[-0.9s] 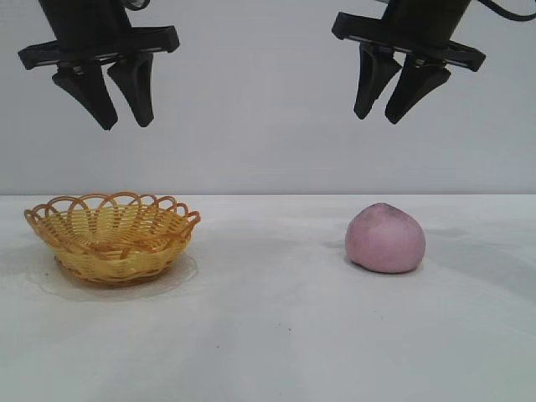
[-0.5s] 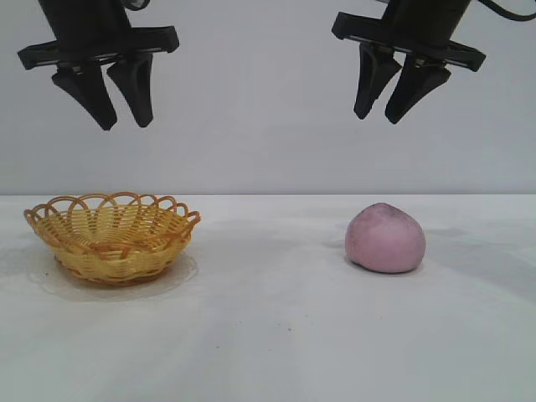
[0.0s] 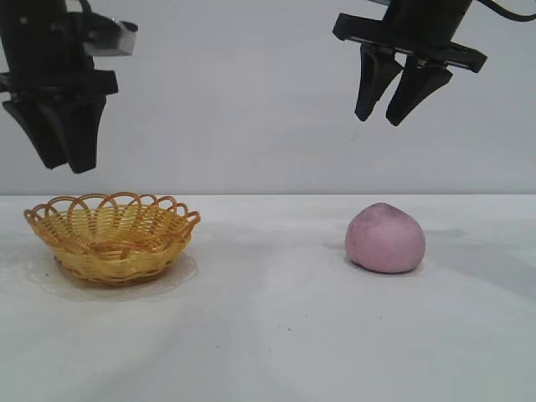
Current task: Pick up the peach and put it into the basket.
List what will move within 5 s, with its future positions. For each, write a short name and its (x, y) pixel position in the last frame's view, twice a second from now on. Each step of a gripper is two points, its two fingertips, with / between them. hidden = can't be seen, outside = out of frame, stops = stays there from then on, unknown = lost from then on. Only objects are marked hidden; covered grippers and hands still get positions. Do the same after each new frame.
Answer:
yellow wicker basket: (113, 238) (124, 236) (184, 198) (200, 227) (192, 256) (189, 260) stops
left gripper: (54, 167)/(82, 172) (77, 218)/(94, 220) (107, 200)/(122, 183) (102, 238)/(119, 215) (69, 242)/(105, 230) (30, 205)/(76, 189) (0, 180)/(3, 174) outside outside outside outside
right gripper: (362, 120)/(394, 125) (364, 123)/(396, 128) (367, 127)/(399, 132) (367, 129)/(399, 134) (367, 130)/(399, 135) (366, 129)/(399, 134) (364, 128)/(396, 133) (359, 126)/(391, 133) (356, 125)/(388, 133) (366, 139)/(400, 150) (377, 200)/(399, 205)

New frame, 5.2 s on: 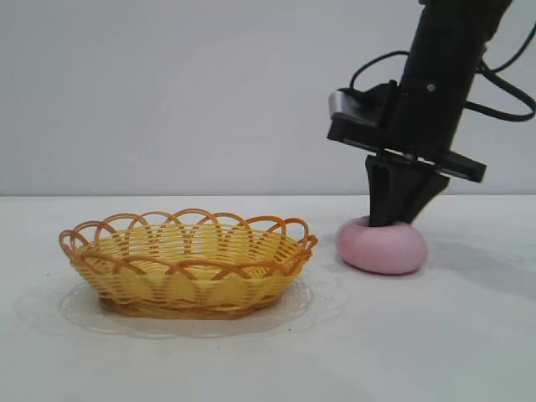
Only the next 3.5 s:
pink peach: (382, 245) (240, 154) (208, 245) stops
right gripper: (379, 227)/(395, 229) (245, 132)/(262, 128) (205, 214)/(235, 214) (269, 137)/(326, 150) (521, 137)/(534, 139) outside outside outside

